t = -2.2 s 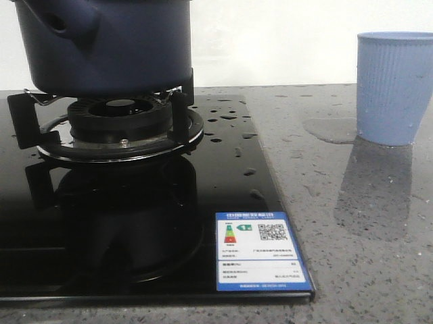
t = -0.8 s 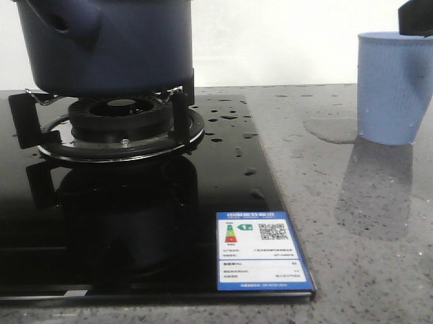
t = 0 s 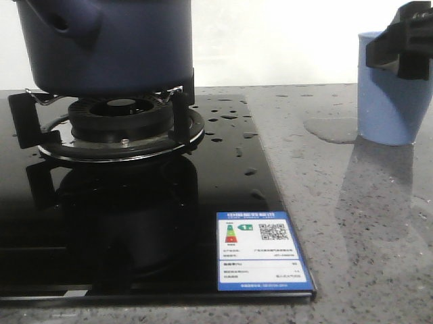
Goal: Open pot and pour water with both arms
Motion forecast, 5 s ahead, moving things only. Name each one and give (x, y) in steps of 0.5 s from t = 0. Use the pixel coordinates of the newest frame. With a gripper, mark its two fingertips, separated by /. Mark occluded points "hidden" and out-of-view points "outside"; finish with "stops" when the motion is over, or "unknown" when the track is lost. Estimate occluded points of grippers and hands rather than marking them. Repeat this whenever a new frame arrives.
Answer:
right black gripper: (368, 56)/(386, 51) (356, 74)/(373, 69) (356, 72)/(371, 67) outside outside outside outside outside outside outside outside

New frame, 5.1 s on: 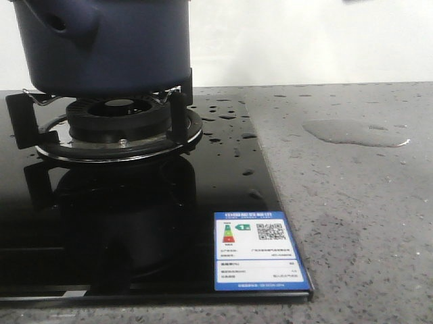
light blue ribbed cup: hidden (376, 58) (379, 88) stops

